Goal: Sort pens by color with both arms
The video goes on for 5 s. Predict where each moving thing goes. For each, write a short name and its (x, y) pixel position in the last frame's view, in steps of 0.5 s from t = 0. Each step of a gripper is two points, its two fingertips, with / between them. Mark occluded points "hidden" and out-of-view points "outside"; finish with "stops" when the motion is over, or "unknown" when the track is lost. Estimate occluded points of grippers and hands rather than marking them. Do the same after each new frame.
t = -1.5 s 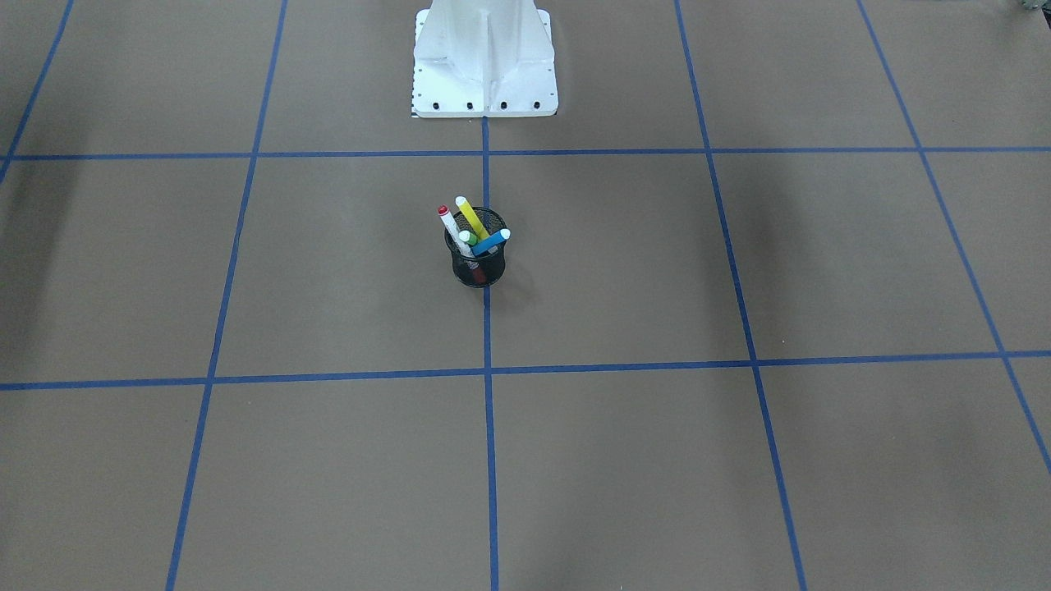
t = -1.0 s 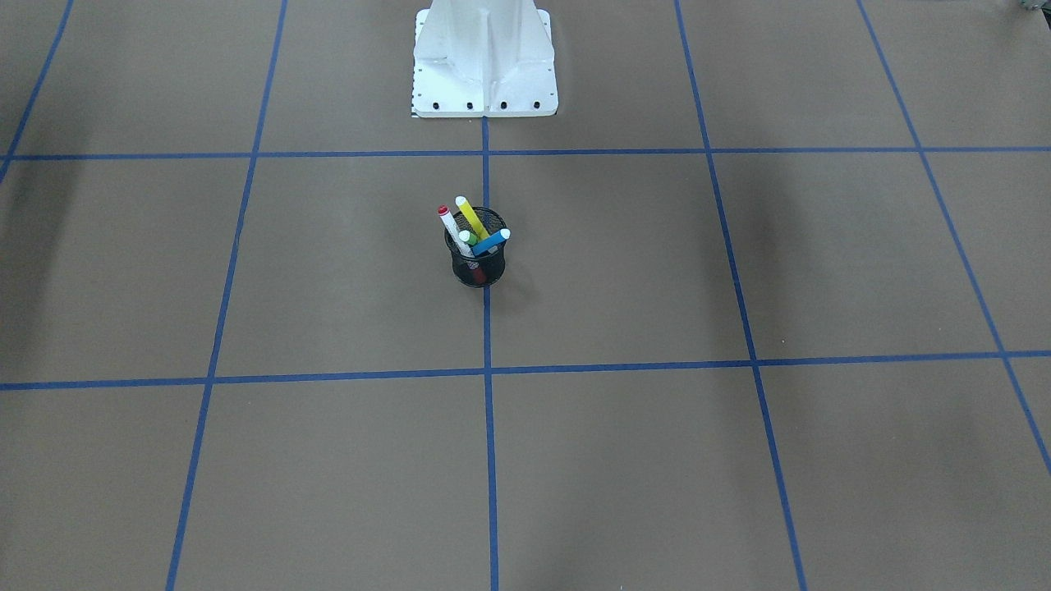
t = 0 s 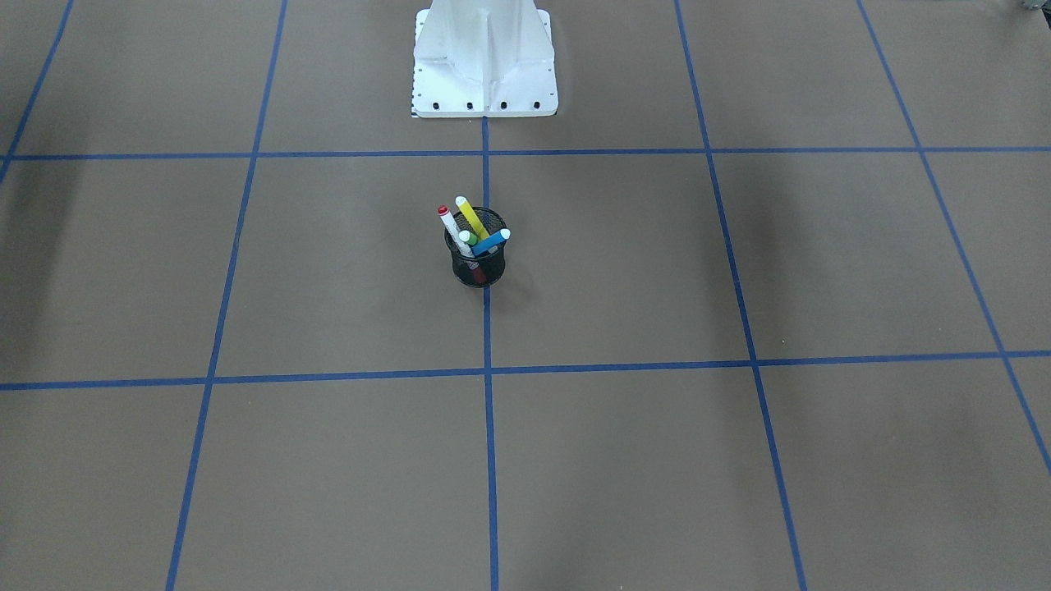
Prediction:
robot's left gripper: outside outside outside outside outside outside outside/(1001, 299) (1023, 353)/(947, 314) (996, 354)/(922, 315) (978, 352)/(905, 314) (973, 351)/(902, 313)
robot's right gripper: outside outside outside outside outside outside outside outside outside (140, 265)/(59, 290) (298, 260)/(218, 277)

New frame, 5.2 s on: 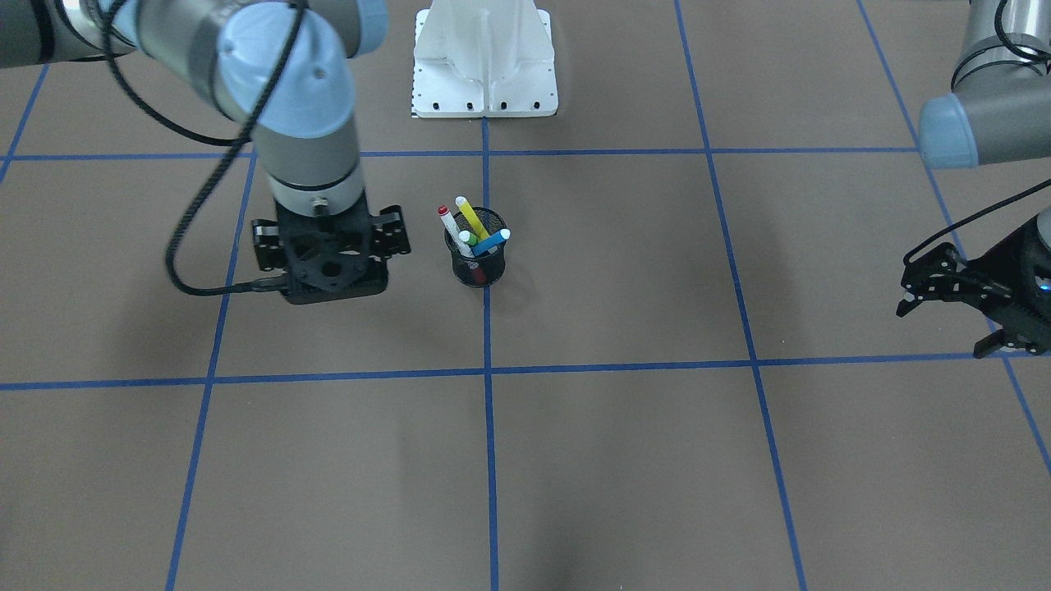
robot's right gripper: (379, 267)/(302, 277) (520, 261)/(450, 257) (551, 247)/(491, 239) (546, 253)/(494, 244) (528, 254)/(492, 247) (512, 251)/(484, 245) stops

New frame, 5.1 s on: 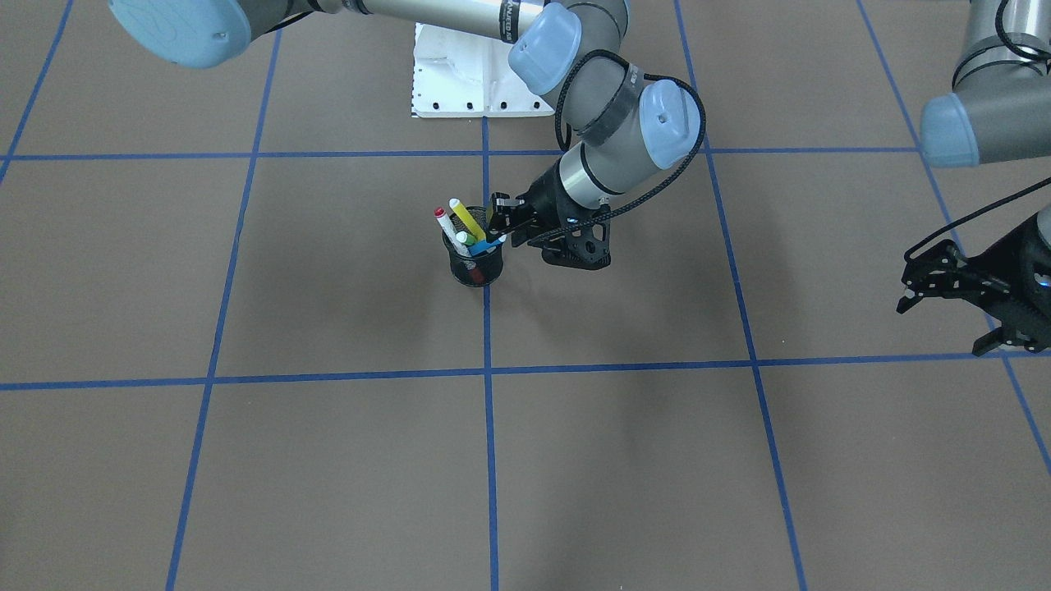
blue pen: (481, 250) (480, 250) (478, 250) (476, 250) (484, 235) (490, 225) (473, 312) (456, 399) (443, 461) (443, 466) (442, 471)
robot's right gripper: (512, 243)/(488, 239) (509, 240)/(490, 237) (503, 241)/(488, 238) (501, 240)/(487, 238) (503, 233)/(492, 231) (521, 195)/(508, 193) (541, 196)/(525, 195) (488, 327)/(470, 326) (454, 446)/(437, 446) (442, 462)/(426, 462) (443, 445)/(429, 446)

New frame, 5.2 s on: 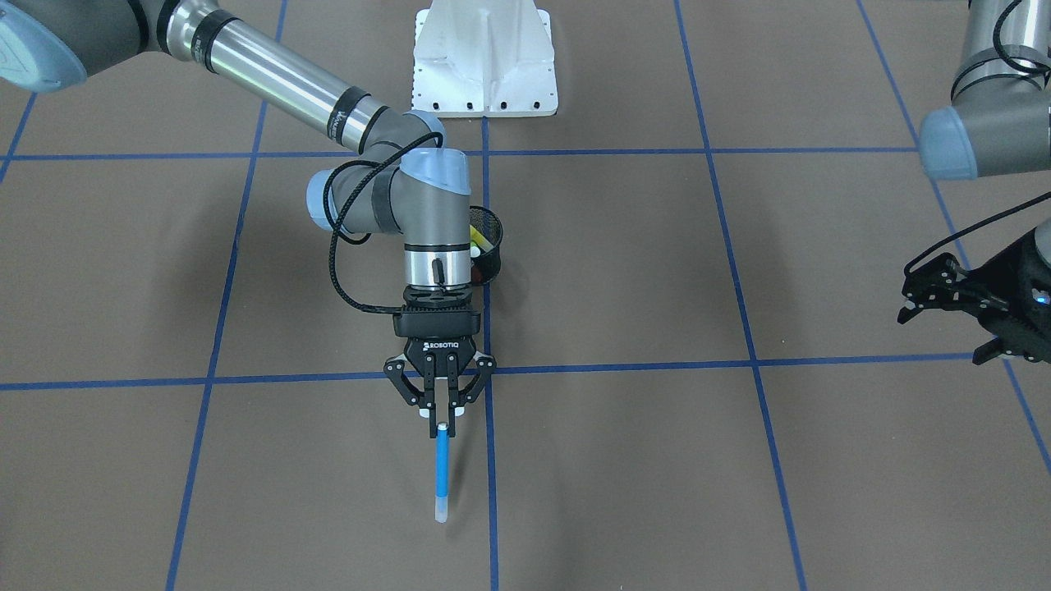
robot's left gripper: (972, 358)/(903, 321) (973, 366)/(905, 328) (973, 369)/(904, 330) (972, 371)/(903, 332) (963, 384)/(889, 343) (919, 386)/(836, 343) (817, 355)/(734, 323) (652, 288)/(580, 269) (520, 248)/(455, 240) (461, 223)/(403, 219) (458, 217)/(409, 213)
robot's right gripper: (449, 437)/(436, 438) (446, 436)/(432, 437) (438, 443)/(424, 443) (475, 432)/(430, 435) (495, 428)/(422, 441) (347, 478)/(268, 485) (239, 484)/(164, 486) (217, 469)/(146, 471) (201, 464)/(131, 466) (194, 461)/(124, 464) (192, 460)/(122, 463)

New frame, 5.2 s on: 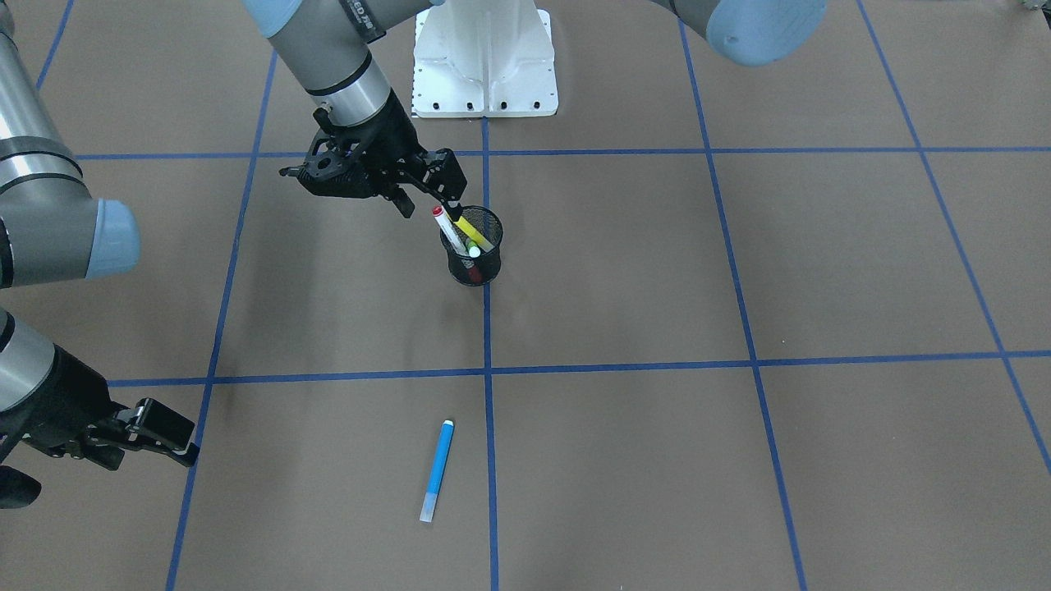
white marker with red cap: (457, 243) (457, 243) (457, 243) (457, 243) (457, 243) (456, 239) (455, 234) (459, 229) (470, 224) (483, 278) (496, 395)
robot's left gripper: (459, 218)/(418, 215) (457, 212)/(420, 209) (460, 217)/(427, 213) (456, 218)/(428, 214) (447, 216)/(436, 215) (443, 214)/(433, 213) (445, 213)/(435, 212) (459, 178)/(448, 177) (477, 155)/(463, 154) (475, 233)/(458, 232) (485, 373)/(469, 376)
robot's right gripper: (191, 459)/(121, 463) (187, 457)/(117, 462) (182, 455)/(112, 461) (182, 455)/(111, 462) (184, 455)/(113, 461) (182, 455)/(111, 461) (184, 453)/(113, 460) (187, 452)/(116, 459) (189, 452)/(117, 459) (198, 447)/(126, 456) (210, 443)/(139, 452)

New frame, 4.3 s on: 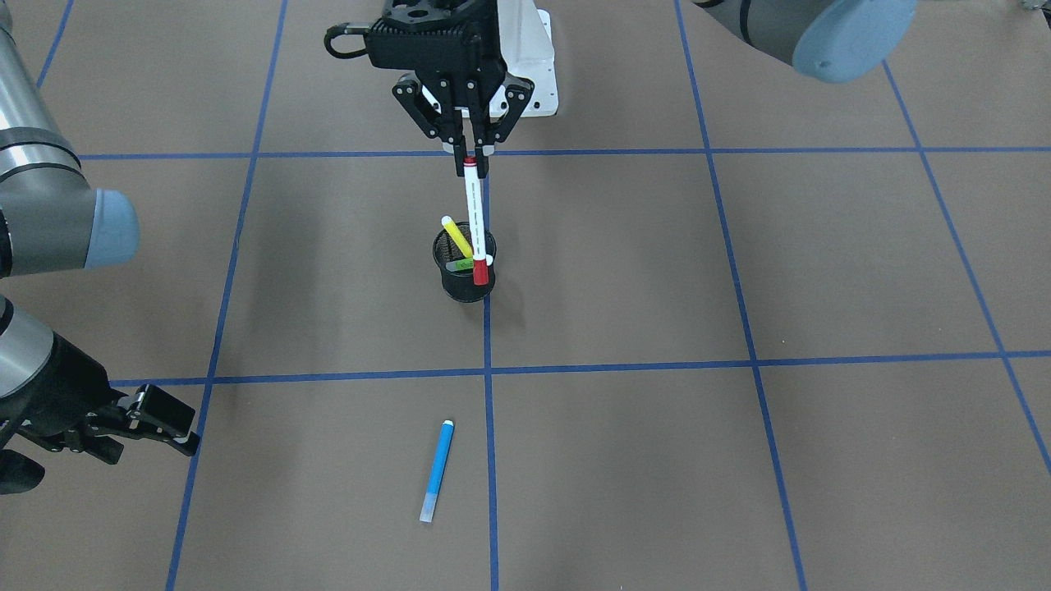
white marker with red cap: (476, 222) (490, 339) (503, 457) (511, 518) (509, 521) (498, 512) (491, 506) (486, 504) stops
robot's left gripper: (481, 180)/(466, 179) (475, 309)/(459, 310) (495, 430)/(480, 434) (512, 472)/(497, 475) (510, 467)/(496, 468) (497, 462)/(484, 463) (494, 463)/(480, 463) (510, 458)/(452, 460) (533, 490)/(455, 485) (619, 497)/(539, 490) (710, 500)/(632, 491)
robot's right gripper: (193, 449)/(121, 457) (204, 445)/(132, 454) (218, 441)/(147, 451) (229, 440)/(158, 450) (231, 440)/(160, 451) (233, 441)/(161, 451) (234, 443)/(162, 453) (237, 441)/(165, 452) (251, 431)/(179, 445) (312, 368)/(236, 377) (394, 308)/(322, 302)

